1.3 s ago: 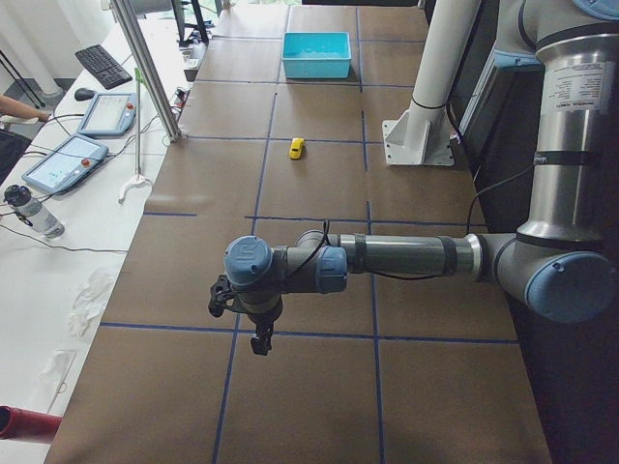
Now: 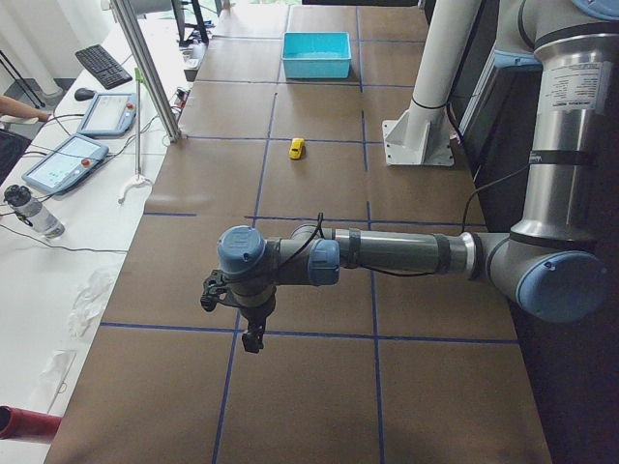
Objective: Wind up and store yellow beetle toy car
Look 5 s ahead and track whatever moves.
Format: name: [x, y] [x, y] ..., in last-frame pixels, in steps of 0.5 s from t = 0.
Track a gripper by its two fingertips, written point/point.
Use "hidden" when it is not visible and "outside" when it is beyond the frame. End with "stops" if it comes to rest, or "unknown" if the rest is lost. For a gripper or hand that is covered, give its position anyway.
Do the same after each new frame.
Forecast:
robot's left gripper: [260, 346]/[271, 311] [245, 316]/[260, 286] [227, 258]/[246, 233] [231, 210]/[258, 197] [253, 176]/[281, 174] [269, 156]/[295, 158] [273, 143]/[296, 145] [279, 140]/[301, 142] [282, 143]/[303, 145] stops

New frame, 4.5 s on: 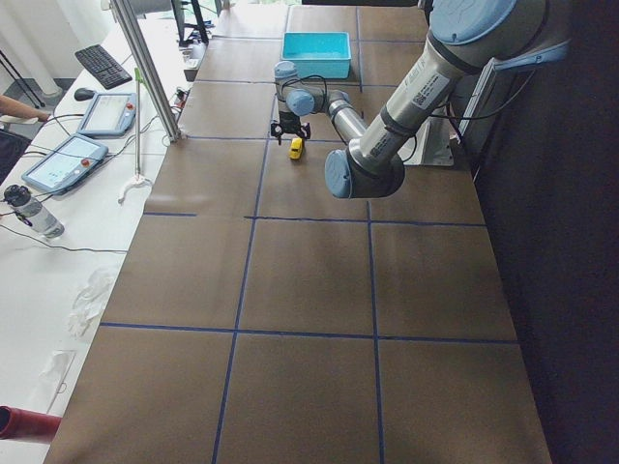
yellow beetle toy car: [296, 148] [296, 148] [296, 147] [294, 144] [293, 141] [294, 141] [295, 143] [296, 144] [298, 147] [299, 155] [300, 166]
robot's left gripper: [282, 145]/[303, 147] [285, 146]/[306, 147] [289, 146]/[309, 148] [289, 148]/[305, 149] [290, 144]/[300, 145] [289, 141]/[299, 142] [290, 142]/[300, 143] [292, 144]/[303, 145] [294, 146]/[304, 147] [296, 151]/[307, 152] [296, 161]/[307, 162]

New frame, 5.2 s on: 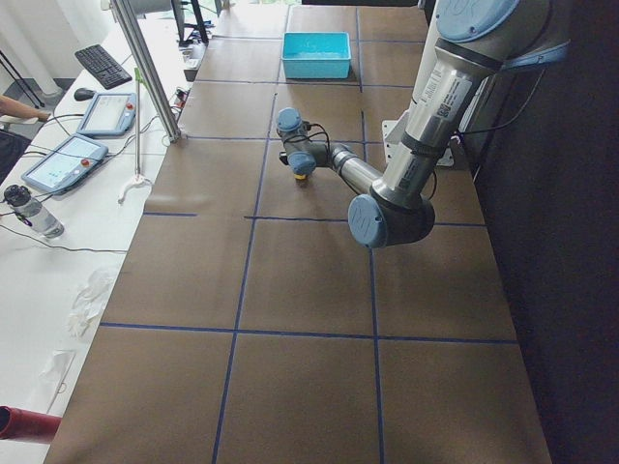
yellow beetle toy car: [301, 169] [306, 138] [312, 106] [315, 88] stops
robot's left gripper: [296, 167]/[308, 168] [291, 176]/[314, 177] [284, 176]/[307, 176] [272, 170]/[296, 167] [262, 191]/[287, 181] [243, 220]/[263, 200] [242, 260]/[256, 234] [266, 319]/[275, 288] [274, 352]/[283, 318] [275, 344]/[284, 309] [278, 338]/[286, 303]
robot's right gripper: outside outside outside outside outside [307, 4]/outside [305, 13]/[299, 7] [303, 26]/[293, 22] [315, 50]/[300, 46] [321, 61]/[302, 59] [327, 67]/[308, 66]

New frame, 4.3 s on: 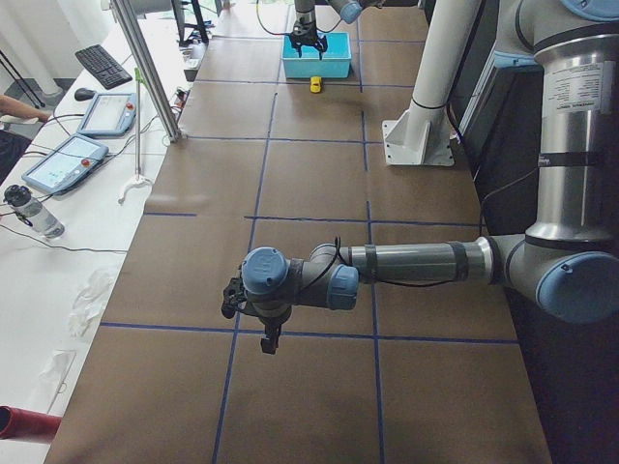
yellow beetle toy car: [315, 84] [315, 84] [315, 84] [315, 84] [315, 84] [315, 84] [315, 84] [314, 83] [313, 75] [313, 59] [316, 52]
robot's left gripper: [275, 346]/[284, 311] [277, 340]/[284, 305] [276, 343]/[285, 308] [264, 342]/[274, 307] [258, 336]/[269, 301] [244, 324]/[257, 290] [240, 320]/[254, 286] [241, 320]/[255, 287] [248, 328]/[258, 294] stops
robot's right gripper: [320, 57]/[301, 55] [325, 65]/[306, 64] [328, 73]/[309, 73] [326, 79]/[308, 79] [325, 78]/[307, 79] [325, 79]/[307, 80] [324, 79]/[307, 80] [319, 80]/[311, 80] [317, 73]/[309, 73] [319, 54]/[310, 54] [320, 42]/[311, 42]

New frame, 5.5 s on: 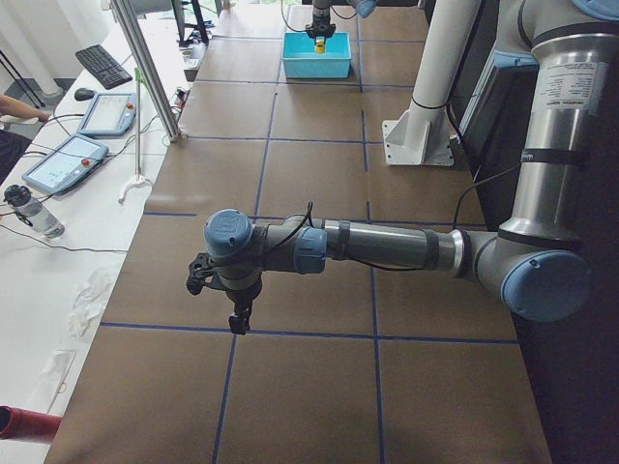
yellow beetle toy car: [319, 44] [318, 48] [316, 52] stops
robot's right gripper: [324, 42]/[316, 42] [322, 47]/[314, 47] [321, 50]/[313, 50] [326, 48]/[309, 49] [319, 32]/[301, 30] [311, 3]/outside outside outside outside outside outside

